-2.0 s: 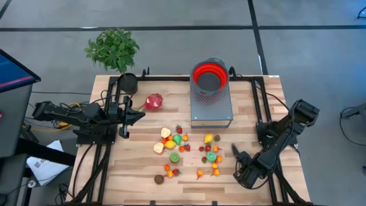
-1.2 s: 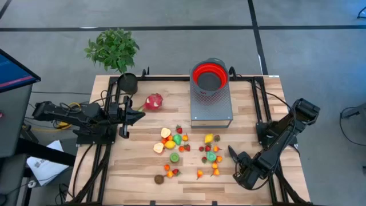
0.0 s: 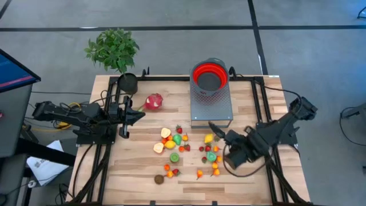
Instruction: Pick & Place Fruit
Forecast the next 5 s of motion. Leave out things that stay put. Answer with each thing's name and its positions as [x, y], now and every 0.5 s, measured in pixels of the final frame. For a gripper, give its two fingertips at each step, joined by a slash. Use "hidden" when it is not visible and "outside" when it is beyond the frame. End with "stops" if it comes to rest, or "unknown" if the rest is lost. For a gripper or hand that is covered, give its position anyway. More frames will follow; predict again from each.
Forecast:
black knife: [224, 136] [214, 122] [209, 110] [210, 106] [208, 107] [209, 104] stops
robot's right gripper: [233, 146]/[235, 143] [227, 127]/[228, 124] [222, 112]/[222, 109] [223, 107]/[223, 104] [222, 107]/[222, 104] [222, 109]/[222, 101] [218, 112]/[218, 111] [216, 128]/[216, 127] [209, 136]/[209, 136] stops

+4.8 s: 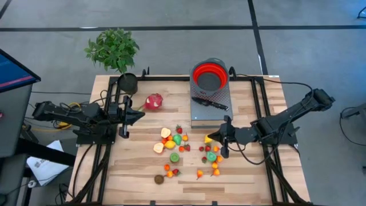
robot's right gripper: [208, 136]/[208, 136] [208, 135]/[208, 134] [207, 134]/[207, 133] [207, 135]/[207, 135] [206, 139]/[206, 139] [209, 141]/[209, 141] [217, 141]/[217, 141] [217, 151]/[217, 151] [218, 147]/[218, 147] [218, 150]/[218, 146] [217, 150]/[217, 143]

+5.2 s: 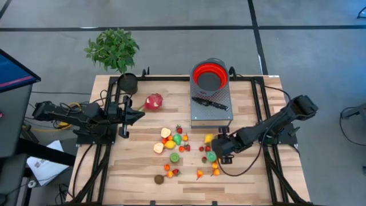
small orange pear: hidden hidden hidden hidden [208, 126] [206, 103] [206, 74] hidden hidden [206, 79] [206, 79]
robot's right gripper: [217, 149]/[217, 142] [217, 149]/[217, 143] [216, 150]/[216, 146] [215, 148]/[215, 144] [209, 135]/[210, 130] [205, 103]/[206, 99] [205, 76]/[207, 72] [204, 78]/[206, 74] [205, 76]/[207, 72] [206, 77]/[210, 70] [207, 81]/[210, 76]

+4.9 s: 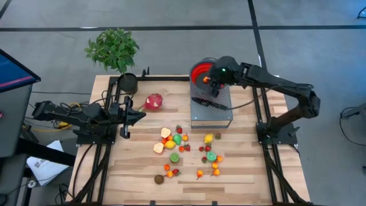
robot's right gripper: [207, 80]/[209, 74] [215, 91]/[215, 89] [214, 108]/[214, 108] [215, 120]/[215, 120] [210, 121]/[210, 121] [208, 123]/[208, 123] [219, 120]/[219, 120] [218, 128]/[218, 128] [220, 150]/[220, 150] [220, 160]/[220, 160] [219, 159]/[219, 158]

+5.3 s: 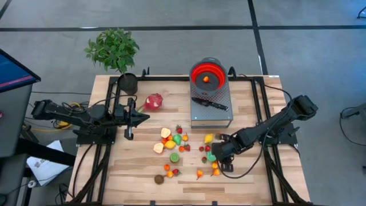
small orange pear: hidden hidden hidden hidden hidden hidden hidden hidden [202, 102] [208, 78] hidden
robot's right gripper: [219, 161]/[219, 155] [219, 162]/[221, 153] [219, 162]/[220, 153] [219, 159]/[220, 156] [219, 159]/[219, 156] [217, 159]/[218, 156] [212, 154]/[213, 151] [207, 137]/[207, 134] [203, 103]/[203, 100] [209, 78]/[210, 75] [212, 74]/[213, 71]

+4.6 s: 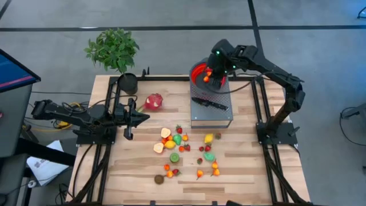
small orange pear: [209, 73] hidden hidden hidden [214, 85] stops
robot's right gripper: [210, 76]/[211, 73] [213, 74]/[214, 71] [209, 77]/[212, 71] [211, 79]/[212, 76] [223, 94]/[223, 93] [226, 109]/[226, 109] [216, 127]/[216, 127] [220, 140]/[220, 140] [225, 148]/[225, 148] [226, 149]/[226, 149] [221, 152]/[222, 150]

